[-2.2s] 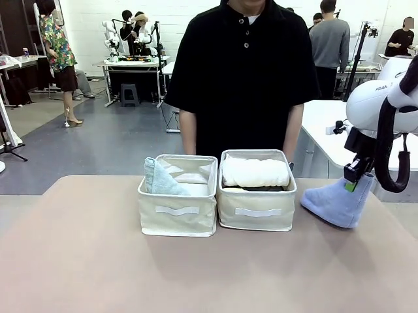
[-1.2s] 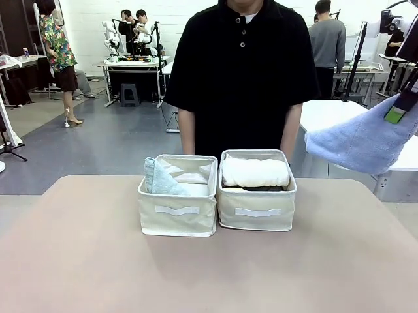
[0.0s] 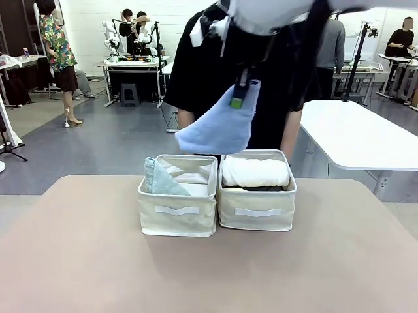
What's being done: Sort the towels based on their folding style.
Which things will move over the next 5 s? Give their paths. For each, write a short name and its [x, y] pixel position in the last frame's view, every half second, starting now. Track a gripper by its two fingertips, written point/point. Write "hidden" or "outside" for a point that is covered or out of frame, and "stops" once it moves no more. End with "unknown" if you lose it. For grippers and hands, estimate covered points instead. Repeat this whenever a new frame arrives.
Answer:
blue triangle-folded towel: [222, 127] [212, 131] [203, 136] [197, 135] [192, 125] [182, 125] [186, 147] [189, 158] [190, 163] [192, 171] [194, 179]
robot's right gripper: [238, 101]/[237, 106] [217, 110]/[216, 114] [218, 110]/[217, 114] [207, 115]/[206, 118] [207, 96]/[206, 99] [195, 105]/[194, 108] [197, 125]/[196, 129] [200, 141]/[199, 145] [199, 143]/[198, 146] [200, 152]/[199, 155] [198, 166]/[197, 170]

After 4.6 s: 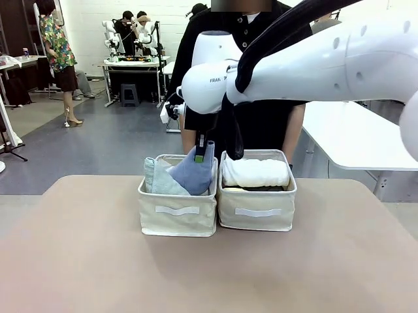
robot's right gripper: [199, 157]/[198, 160] [198, 168]/[197, 172] [197, 177]/[196, 180] [194, 173]/[194, 180] [195, 167]/[194, 180] [195, 162]/[194, 177] [240, 131]/[237, 150] [306, 154]/[299, 178] [305, 155]/[298, 178] [314, 141]/[310, 164] [394, 91]/[403, 106]

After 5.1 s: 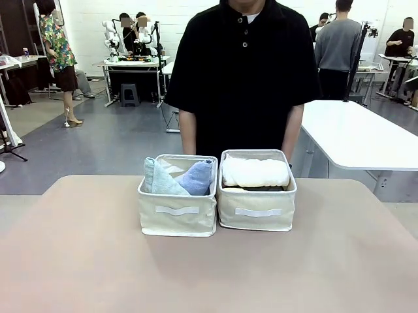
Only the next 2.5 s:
robot's right gripper: [407, 90]/outside outside outside stops

